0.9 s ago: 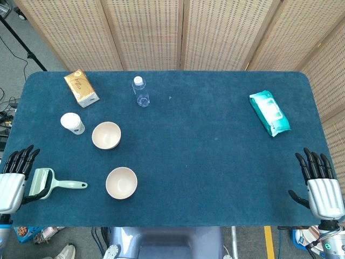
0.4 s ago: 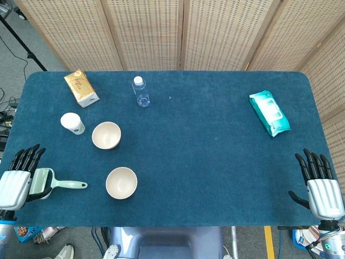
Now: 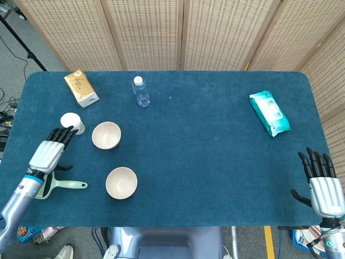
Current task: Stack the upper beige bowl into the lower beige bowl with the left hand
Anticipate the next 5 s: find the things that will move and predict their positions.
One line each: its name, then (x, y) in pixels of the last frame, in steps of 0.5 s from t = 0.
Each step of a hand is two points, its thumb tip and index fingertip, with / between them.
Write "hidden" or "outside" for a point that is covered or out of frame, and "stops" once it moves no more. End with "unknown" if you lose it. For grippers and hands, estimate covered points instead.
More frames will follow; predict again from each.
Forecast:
beige bowl: (106, 135) (106, 135) (106, 135) (105, 134) (108, 138) (110, 166) (110, 179) (115, 180) (120, 181) stops
left robot hand: (72, 167)/(78, 130) (89, 158)/(94, 134) (98, 153)/(102, 139) (98, 149)/(100, 145) (100, 152)/(101, 149) (99, 179)/(100, 177) (98, 192)/(100, 189) (103, 192)/(105, 190) (107, 193)/(110, 190) (102, 199)/(115, 179) (95, 212)/(113, 188)

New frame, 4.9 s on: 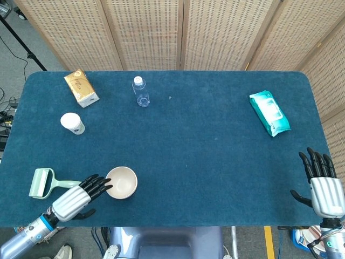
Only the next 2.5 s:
left robot hand: (95, 210)/(113, 186) (94, 216)/(112, 193) (94, 217)/(113, 193) (93, 216)/(111, 191) (77, 202)/(88, 174) (58, 186)/(59, 153)

